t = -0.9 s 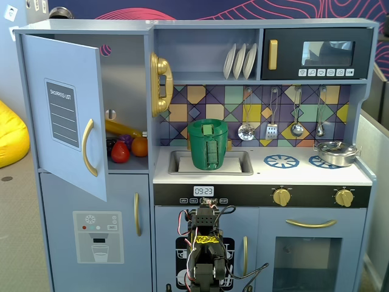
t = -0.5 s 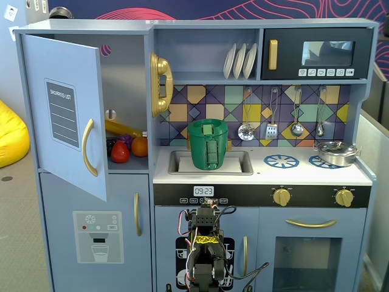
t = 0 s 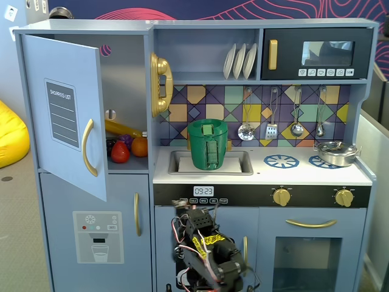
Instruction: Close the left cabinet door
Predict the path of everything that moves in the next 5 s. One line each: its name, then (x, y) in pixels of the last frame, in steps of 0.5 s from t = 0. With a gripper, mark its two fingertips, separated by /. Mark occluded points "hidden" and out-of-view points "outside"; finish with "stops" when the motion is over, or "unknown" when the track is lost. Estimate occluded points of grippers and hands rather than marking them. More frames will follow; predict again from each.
blue cabinet door with shopping list: (65, 112) (65, 112) (65, 112) (65, 112) (72, 111) (79, 106) (86, 102) stops
black robot gripper: (181, 259)/(181, 254) (131, 264)/(132, 260) (92, 238)/(95, 232) (54, 212)/(57, 205) (73, 200)/(77, 192) (100, 184)/(102, 178) (127, 168)/(126, 164) (172, 184)/(172, 179) (199, 213)/(199, 208) (207, 246)/(207, 241) (205, 259)/(205, 254)

